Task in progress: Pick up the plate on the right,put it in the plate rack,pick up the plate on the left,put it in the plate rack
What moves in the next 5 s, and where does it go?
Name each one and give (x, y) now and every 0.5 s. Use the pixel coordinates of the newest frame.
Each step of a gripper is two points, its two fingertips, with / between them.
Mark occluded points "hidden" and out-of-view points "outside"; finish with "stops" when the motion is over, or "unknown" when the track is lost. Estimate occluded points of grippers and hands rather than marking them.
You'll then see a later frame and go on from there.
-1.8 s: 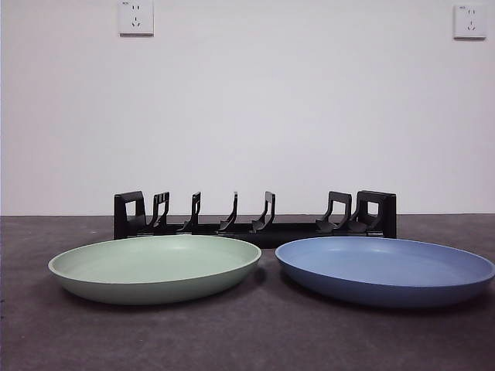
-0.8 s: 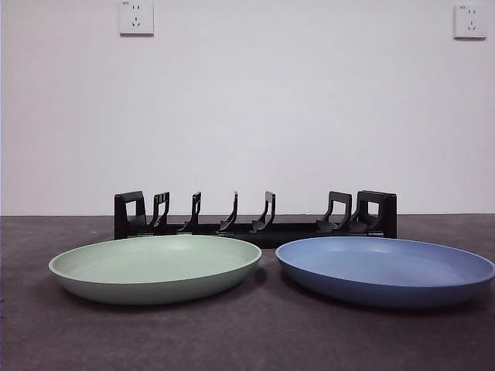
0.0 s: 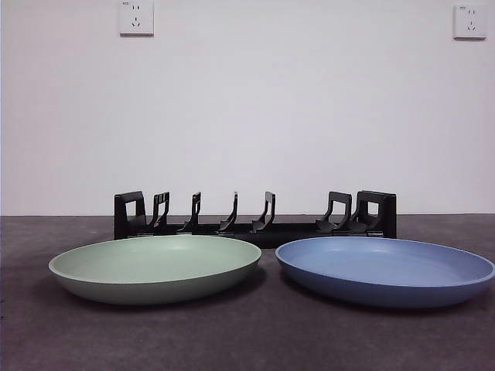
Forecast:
blue plate: (385, 272) (385, 272) (385, 272) (385, 272) (385, 272) (385, 272) (383, 271) (374, 131) (351, 76) (339, 61) (337, 58)
left black gripper: outside outside outside outside outside outside outside (186, 9)/(207, 0) (236, 52)/(251, 9) (248, 60)/(261, 26) (249, 53)/(257, 35)
right black gripper: outside outside outside (459, 78)/(493, 88) (432, 209)/(493, 220) (447, 256)/(488, 261) (459, 264)/(475, 266) (457, 126)/(469, 130) (443, 68)/(455, 74) (438, 57)/(451, 65) (438, 56)/(450, 64)

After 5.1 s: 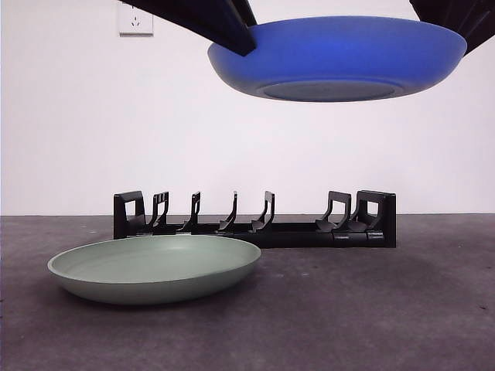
blue plate: (337, 58) (331, 62) (313, 65) (269, 58) (202, 52) (185, 124) (184, 170) (186, 176) stops
left black gripper: (250, 52)/(257, 36) (250, 65)/(255, 48) (252, 69)/(255, 52) (258, 48)/(259, 38) (207, 15)/(208, 11) (194, 87)/(195, 83) (194, 138)/(197, 133) (191, 153)/(194, 147) (177, 93)/(191, 82) outside outside
right black gripper: (438, 56)/(450, 64) (432, 53)/(446, 62) (392, 46)/(415, 77) outside outside outside outside outside outside (279, 61)/(326, 100) (237, 196)/(289, 217)

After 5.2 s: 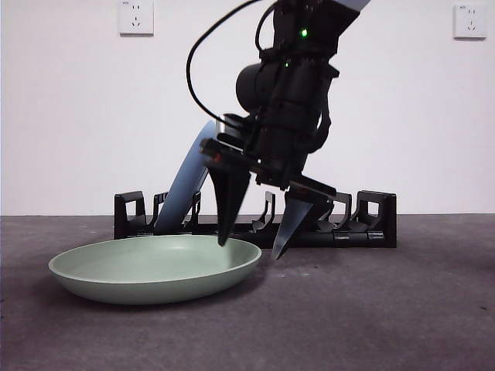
pale green plate: (155, 269) (155, 269) (163, 260) (240, 127) (265, 91) (256, 86) (264, 70) (274, 55) (261, 144) (261, 177) (267, 178)
left black gripper: outside outside (42, 20)/(73, 3) (132, 89)/(167, 68) (189, 125)/(207, 93) (197, 114)/(204, 90) (218, 108)/(219, 89) outside (282, 126)/(285, 121) (282, 166)/(284, 160) (280, 164)/(288, 157)
right black gripper: (221, 246)/(275, 260) (245, 263)/(257, 268) (258, 237)/(267, 239) (323, 114)/(333, 116) (346, 77)/(357, 82) (343, 70)/(355, 78) (326, 51)/(368, 68) outside outside outside outside

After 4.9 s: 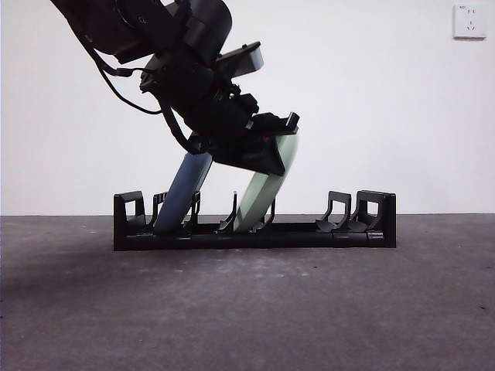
left black gripper: (282, 175)/(286, 168) (272, 121)/(295, 117) outside outside outside outside outside outside outside outside outside

